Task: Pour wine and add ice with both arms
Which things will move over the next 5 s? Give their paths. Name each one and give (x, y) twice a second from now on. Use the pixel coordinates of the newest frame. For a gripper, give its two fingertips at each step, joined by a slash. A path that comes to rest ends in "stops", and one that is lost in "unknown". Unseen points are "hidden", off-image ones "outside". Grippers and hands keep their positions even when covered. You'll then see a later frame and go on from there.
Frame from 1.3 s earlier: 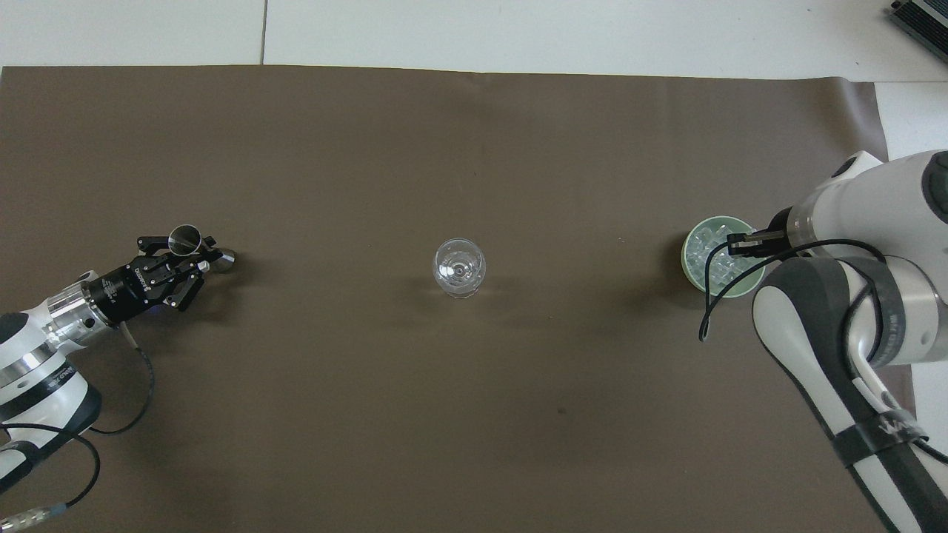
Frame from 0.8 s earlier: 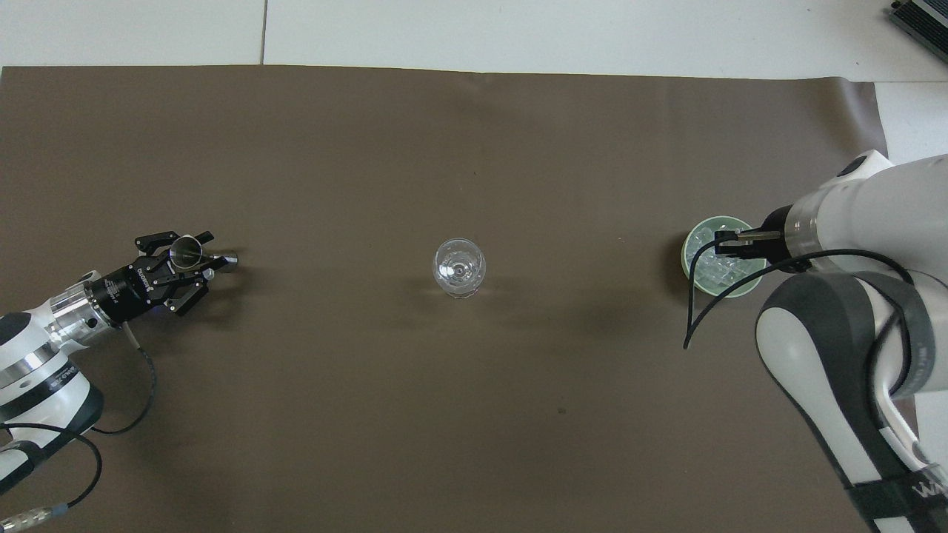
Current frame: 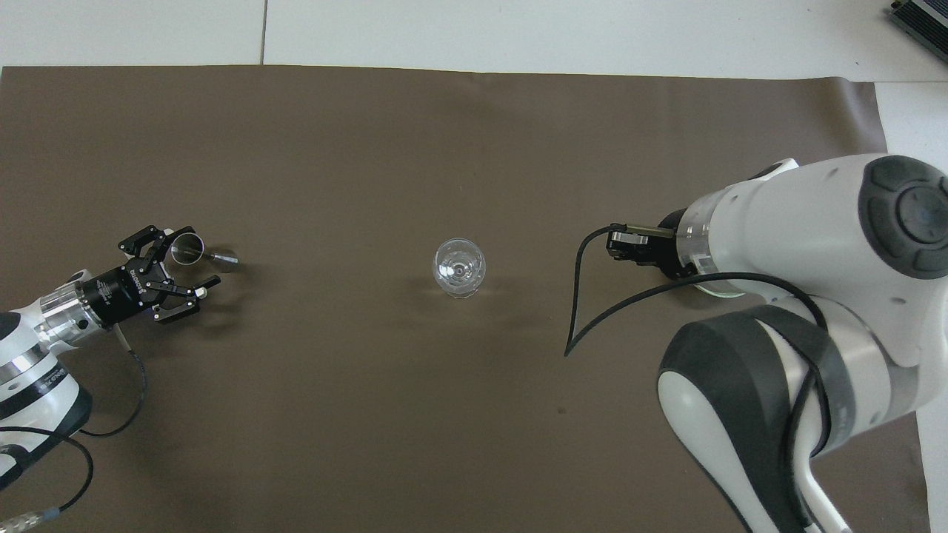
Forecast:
robot's left gripper: (193, 230)/(216, 275) (187, 236)/(209, 285) (176, 235)/(192, 289) (156, 228)/(162, 283) (126, 215)/(118, 271) (112, 195)/(82, 248) (117, 186)/(66, 231) (94, 210)/(19, 225) (102, 215)/(16, 218) (105, 232)/(19, 228) (109, 256)/(25, 249)
robot's right gripper: (637, 256)/(619, 252) (543, 273)/(525, 267) (487, 260)/(471, 251) (466, 255)/(450, 246) (458, 270)/(442, 262) (458, 267)/(442, 259) (458, 266)/(441, 257) (467, 270)/(433, 251) (504, 255)/(447, 225) (633, 232)/(571, 205) (732, 232)/(663, 212)

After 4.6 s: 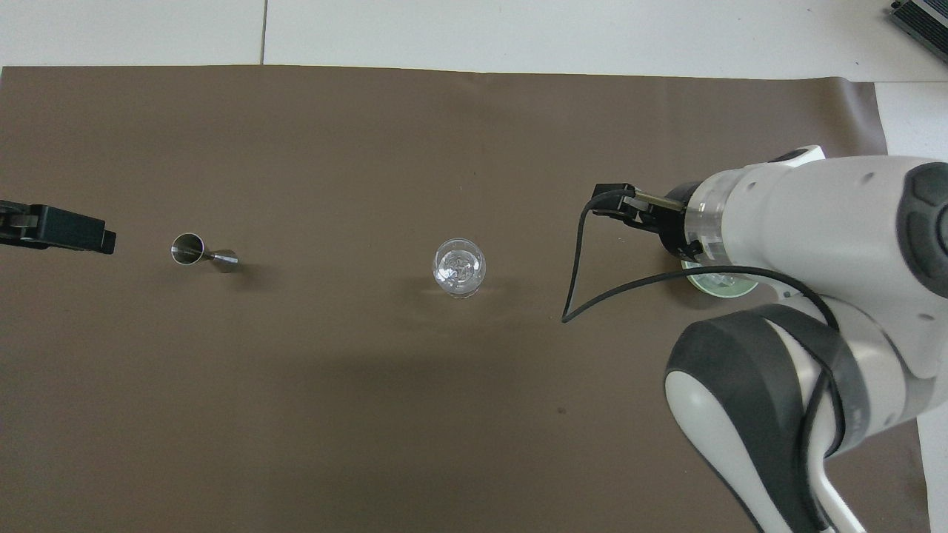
robot's left gripper: (105, 241)/(20, 235) (111, 264)/(28, 255) (106, 267)/(23, 259) stops
robot's right gripper: (662, 231)/(599, 206) (754, 234)/(682, 214) (854, 245)/(778, 228) (887, 257)/(809, 239) (891, 256)/(812, 245) (892, 266)/(813, 255) (888, 269)/(809, 258) (884, 272)/(806, 260) (871, 269)/(795, 259) (894, 265)/(818, 252) (893, 264)/(816, 251)

